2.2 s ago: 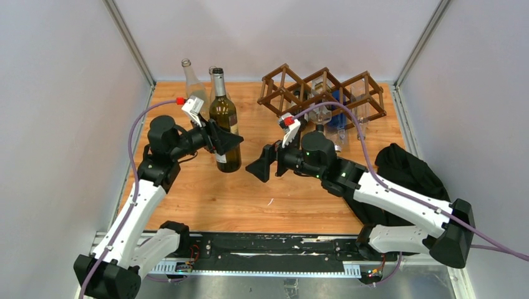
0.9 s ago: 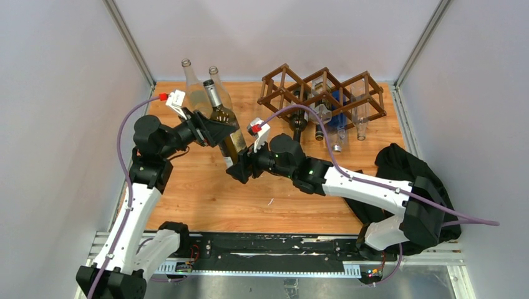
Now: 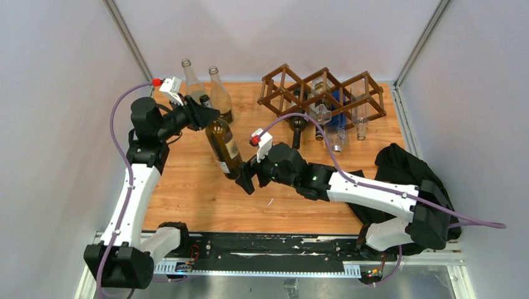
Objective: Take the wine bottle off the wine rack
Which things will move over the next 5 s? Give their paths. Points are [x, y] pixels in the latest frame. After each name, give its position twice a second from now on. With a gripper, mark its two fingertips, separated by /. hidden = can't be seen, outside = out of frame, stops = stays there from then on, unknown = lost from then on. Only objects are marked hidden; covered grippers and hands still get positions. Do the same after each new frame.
olive-green wine bottle: [222, 144] [199, 125] [197, 118] stops
clear black-capped liquor bottle: [319, 106] [319, 106] [319, 106] [319, 106] [319, 106] [319, 106] [318, 106] [320, 118] [321, 138] [322, 159] [291, 175]
robot's left gripper: [214, 109]/[219, 110] [190, 94]/[196, 95] [188, 92]/[194, 93] [189, 88]/[195, 90] [188, 92]/[200, 96] [181, 87]/[203, 99] [193, 110]/[210, 125] [207, 123]/[222, 141] [220, 139]/[231, 158] [217, 137]/[228, 159] [232, 147]/[236, 177]
robot's right gripper: [236, 180]/[254, 164] [274, 186]/[295, 174] [311, 175]/[337, 173] [307, 135]/[330, 141] [308, 123]/[329, 129] [311, 114]/[331, 122] [310, 110]/[326, 118] [312, 122]/[327, 130] [317, 143]/[331, 151] [321, 158]/[335, 165] [295, 176]/[311, 178]

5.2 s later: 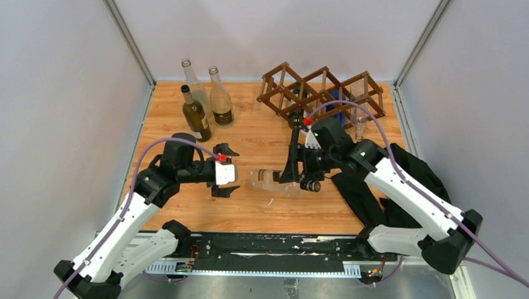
clear black-capped liquor bottle: [281, 180] [255, 183] [251, 182] [244, 182] [241, 174] [247, 153] [250, 152] [254, 156] [258, 160] [258, 169] [257, 168]
robot's left gripper: [239, 156]/[240, 186] [243, 164]/[247, 193] [241, 169]/[245, 197] [243, 168]/[247, 189] [241, 168]/[249, 187] [252, 150]/[261, 166] [258, 151]/[264, 163] [258, 147]/[263, 160] [248, 126]/[256, 145] [250, 130]/[254, 139] [250, 132]/[252, 137]
robot's right gripper: [280, 181]/[297, 181] [252, 185]/[268, 183] [247, 182]/[263, 180] [239, 182]/[255, 179] [276, 155]/[293, 152] [275, 179]/[288, 171] [246, 181]/[255, 165] [234, 181]/[238, 167] [251, 192]/[258, 178] [258, 201]/[265, 186] [257, 200]/[264, 184]

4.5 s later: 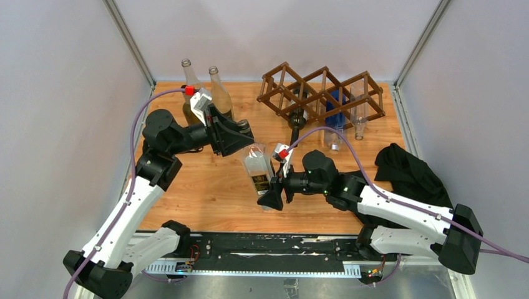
clear black-capped liquor bottle: [258, 169] [257, 168] [251, 164] [241, 157] [231, 147] [227, 138] [228, 137] [231, 135] [233, 133] stops
robot's left gripper: [250, 130]/[254, 139] [250, 132]/[252, 137] [251, 133]/[253, 137] [241, 120]/[244, 124] [234, 115]/[238, 119] [230, 111]/[235, 115] [233, 110]/[237, 114] [236, 99]/[241, 103] [236, 102]/[241, 106] [227, 94]/[243, 108] [217, 98]/[234, 114]
robot's right gripper: [258, 201]/[265, 186] [257, 200]/[264, 184] [251, 195]/[258, 180] [257, 187]/[270, 168] [281, 184]/[300, 169] [305, 179]/[330, 169] [317, 164]/[345, 161] [318, 153]/[346, 153] [328, 138]/[354, 144] [347, 123]/[371, 133] [353, 120]/[373, 132]

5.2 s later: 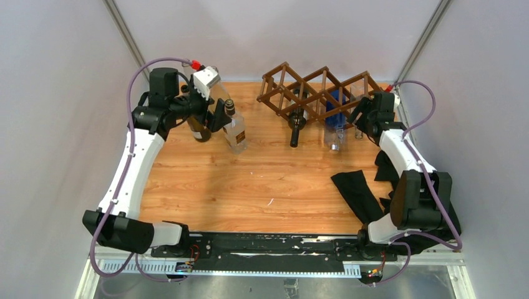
clear unlabelled glass bottle: [359, 108] [356, 110] [355, 118] [354, 127] [350, 137] [338, 140] [319, 135] [295, 149] [276, 169] [251, 180] [235, 177]
robot's left gripper: [214, 102]/[231, 119] [211, 107]/[228, 125] [213, 116]/[228, 134] [215, 117]/[229, 134] [217, 118]/[229, 134] [218, 118]/[230, 134] [220, 120]/[232, 140] [217, 127]/[227, 152] [221, 140]/[227, 167] [236, 162]/[238, 191] [235, 165]/[240, 190]
robot's right gripper: [351, 119]/[367, 129] [349, 123]/[357, 130] [348, 135]/[355, 140] [348, 143]/[354, 148] [345, 155]/[350, 161] [343, 161]/[348, 166] [328, 158]/[332, 162] [302, 161]/[308, 163] [291, 177]/[298, 177] [265, 181]/[272, 180] [250, 181]/[257, 179]

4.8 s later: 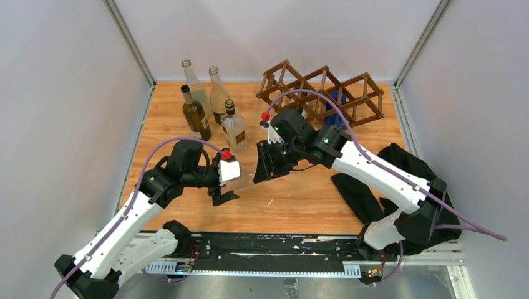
clear unlabelled glass bottle: [238, 182] [232, 172] [226, 159] [225, 144] [223, 128] [226, 134] [229, 145] [221, 147] [212, 142] stops
robot's left gripper: [237, 168]/[240, 196] [236, 169]/[239, 186] [230, 152]/[238, 165] [221, 122]/[233, 127] [221, 121]/[233, 125] [221, 124]/[233, 126] [222, 115]/[228, 115] [213, 115]/[220, 117] [208, 118]/[215, 122] [209, 119]/[215, 123] [201, 122]/[216, 131]
robot's right gripper: [255, 181]/[262, 179] [246, 178]/[254, 176] [265, 158]/[284, 153] [246, 156]/[265, 148] [219, 152]/[240, 139] [219, 149]/[231, 140] [230, 162]/[241, 152] [233, 165]/[253, 150] [270, 159]/[293, 151] [291, 148]/[315, 147] [295, 125]/[318, 129]

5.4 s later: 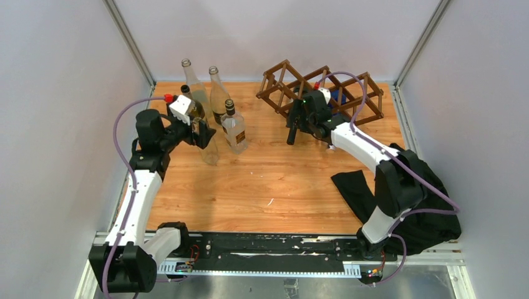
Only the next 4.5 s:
dark wine bottle: [297, 111] [296, 111] [295, 113] [294, 123] [296, 134] [300, 142] [287, 156] [271, 173] [262, 183] [254, 184]
robot's left gripper: [195, 117]/[215, 129] [186, 112]/[207, 126] [191, 133]/[210, 147] [193, 133]/[211, 148] [194, 133]/[212, 148] [195, 131]/[212, 147] [228, 138]/[236, 165] [255, 157]/[253, 184] [258, 164]/[253, 191] [257, 175]/[251, 197]
robot's right gripper: [290, 122]/[311, 128] [286, 132]/[300, 137] [289, 136]/[295, 138] [289, 147]/[295, 149] [294, 160]/[300, 162] [300, 169]/[306, 171] [300, 186]/[307, 187] [290, 193]/[297, 192] [285, 197]/[291, 196] [281, 196]/[286, 196]

